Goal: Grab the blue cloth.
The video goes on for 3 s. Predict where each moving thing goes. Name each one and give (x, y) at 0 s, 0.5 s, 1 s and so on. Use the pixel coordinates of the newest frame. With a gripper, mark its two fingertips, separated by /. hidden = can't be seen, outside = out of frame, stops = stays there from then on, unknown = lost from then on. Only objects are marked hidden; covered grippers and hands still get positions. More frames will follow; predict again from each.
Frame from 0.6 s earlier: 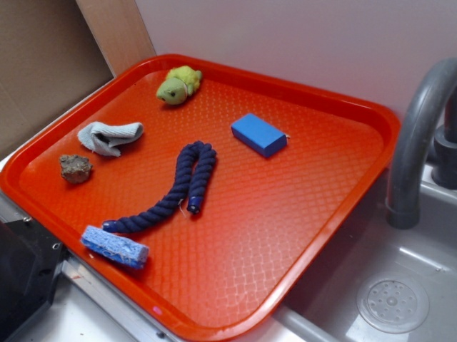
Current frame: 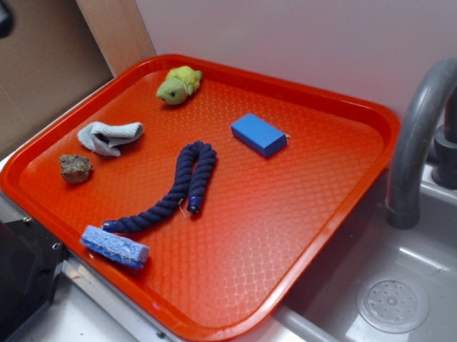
light blue cloth: (109, 137) (109, 137) (109, 137) (109, 137) (111, 135) (113, 121) (102, 92)
robot's right gripper: outside (37, 43)/(91, 24) (69, 87)/(118, 62) (78, 116)/(120, 91) (96, 149)/(135, 123) (107, 135)/(130, 120) (118, 56)/(134, 55)

